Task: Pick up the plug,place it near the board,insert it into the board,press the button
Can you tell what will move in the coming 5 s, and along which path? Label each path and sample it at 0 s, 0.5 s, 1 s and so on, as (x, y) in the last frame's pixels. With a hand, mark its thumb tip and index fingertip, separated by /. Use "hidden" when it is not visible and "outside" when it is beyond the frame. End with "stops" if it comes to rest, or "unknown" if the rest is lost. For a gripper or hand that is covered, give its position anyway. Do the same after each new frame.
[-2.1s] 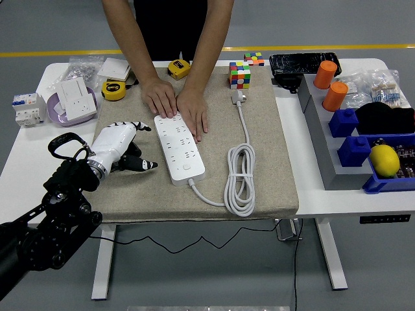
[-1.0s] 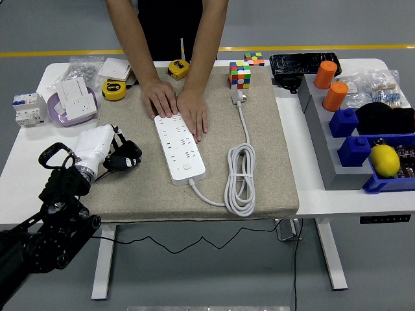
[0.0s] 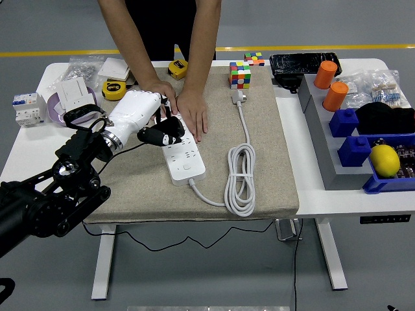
black power adapter plug: (168, 129) (168, 137) (160, 142) (156, 144) (153, 144) (155, 145) stops
left robot hand: (180, 140)/(169, 118) (179, 148)/(171, 126) (171, 153)/(163, 132) (164, 155)/(158, 133) (161, 155)/(156, 133) (166, 155)/(159, 130) (171, 153)/(164, 120) (175, 108)/(160, 87) (118, 95)/(129, 93) (132, 139)/(126, 140) (158, 144)/(150, 139)

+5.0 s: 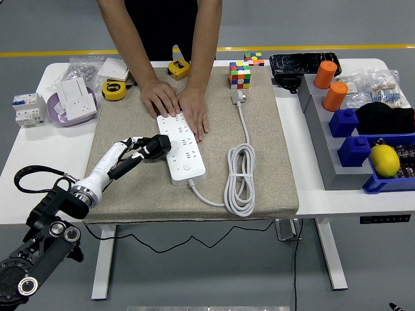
left robot hand: (158, 144)/(150, 139) (171, 144)/(158, 139) (178, 141)/(168, 134) (185, 143)/(174, 136) (193, 143)/(182, 135) (181, 138)/(166, 126) (185, 143)/(168, 130) (189, 146)/(172, 134) (193, 146)/(177, 133) (190, 125)/(176, 113) (161, 145)/(161, 135)

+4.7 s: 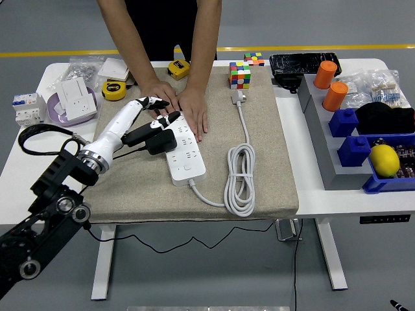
left robot hand: (180, 113)/(169, 104) (149, 166)/(155, 155) (171, 184)/(180, 167) (171, 179)/(181, 160) (175, 177)/(186, 159) (180, 181)/(191, 165) (179, 182)/(190, 168) (178, 184)/(190, 168) (180, 154)/(191, 139) (185, 156)/(194, 133) (190, 163)/(196, 130)

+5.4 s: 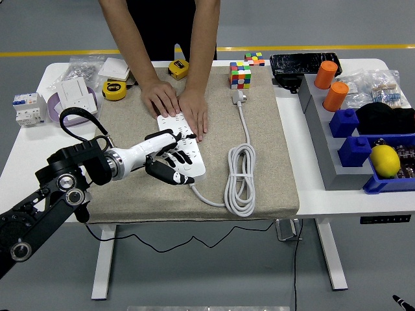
black power adapter plug: (161, 142) (161, 142) (161, 142) (161, 142) (161, 142) (161, 142) (161, 142) (161, 142) (162, 142) (163, 141) (141, 132)
left robot hand: (194, 181)/(196, 136) (185, 181)/(194, 165) (179, 181)/(188, 166) (177, 182)/(187, 167) (181, 161)/(192, 147) (183, 115)/(185, 99) (177, 124)/(164, 94) (171, 152)/(168, 122) (171, 154)/(167, 128) (172, 152)/(165, 129) (153, 141)/(141, 120)

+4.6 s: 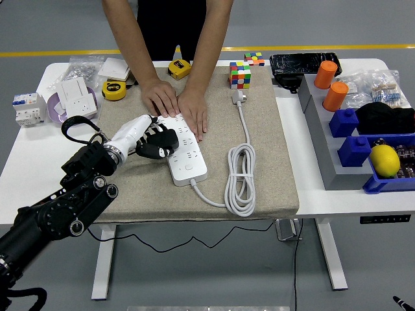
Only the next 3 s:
black power adapter plug: (163, 141) (136, 130) (123, 133) (127, 149) stops
left robot hand: (172, 152)/(166, 129) (148, 139)/(134, 118) (135, 138)/(120, 121) (124, 121)/(110, 108) (53, 87)/(52, 64) outside outside
human hand on the left: (175, 99)/(178, 113) (175, 99)/(178, 113) (175, 99)/(177, 113) (165, 69)/(167, 81) (152, 25)/(153, 34) outside outside
human hand on the right: (182, 114)/(196, 135) (182, 114)/(196, 135) (182, 87)/(193, 104) (182, 45)/(189, 58) outside (228, 3)/(228, 7) outside

